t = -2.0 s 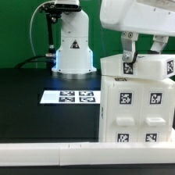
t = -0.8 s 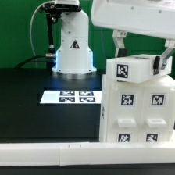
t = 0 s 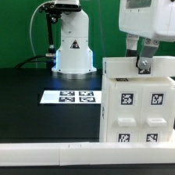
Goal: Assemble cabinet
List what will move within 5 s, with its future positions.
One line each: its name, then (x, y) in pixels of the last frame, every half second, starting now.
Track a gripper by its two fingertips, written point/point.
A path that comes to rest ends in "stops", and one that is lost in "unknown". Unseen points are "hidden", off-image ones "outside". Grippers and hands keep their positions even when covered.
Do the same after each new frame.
gripper: (132, 60)/(142, 66) (128, 57)/(147, 65) (129, 48)/(158, 53) (135, 51)/(173, 48) (125, 49)/outside (119, 49)/(167, 48) (117, 47)/(160, 47) (127, 58)/(152, 53) (129, 57)/(139, 51) (152, 51)/(143, 48) (140, 72)/(139, 63)

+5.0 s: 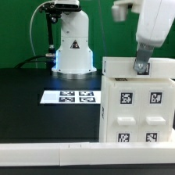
white cabinet top with tags: (141, 68) (140, 67) (139, 67) (139, 67) (133, 68) (128, 70) (132, 70) (136, 70) stops
white cabinet body with two doors: (138, 115) (137, 114) (135, 114) (133, 113) (130, 114) (129, 115) (131, 115) (134, 115) stops
gripper: (140, 72)/(139, 63) (137, 72)/(138, 66) (124, 70)/(142, 70) (121, 68)/(149, 71) (114, 70)/(144, 74) (122, 71)/(142, 74) (130, 71)/(142, 76) (126, 64)/(147, 70) (120, 56)/(154, 55) (121, 57)/(169, 53) (119, 58)/(164, 54)

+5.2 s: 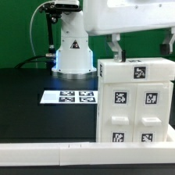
white cabinet top with tags: (136, 70) (137, 70) (135, 71) (136, 71) (138, 70) (141, 69) (139, 70) (134, 70) (136, 70) (138, 69) (139, 69)
gripper: (124, 61)/(162, 55) (126, 59)/(153, 54) (134, 62)/(133, 59) (130, 71)/(130, 66) (125, 70)/(133, 67) (121, 66)/(146, 67) (119, 66)/(151, 68) (119, 65)/(149, 69) (134, 65)/(151, 70) (142, 66)/(147, 71) (144, 66)/(147, 73)

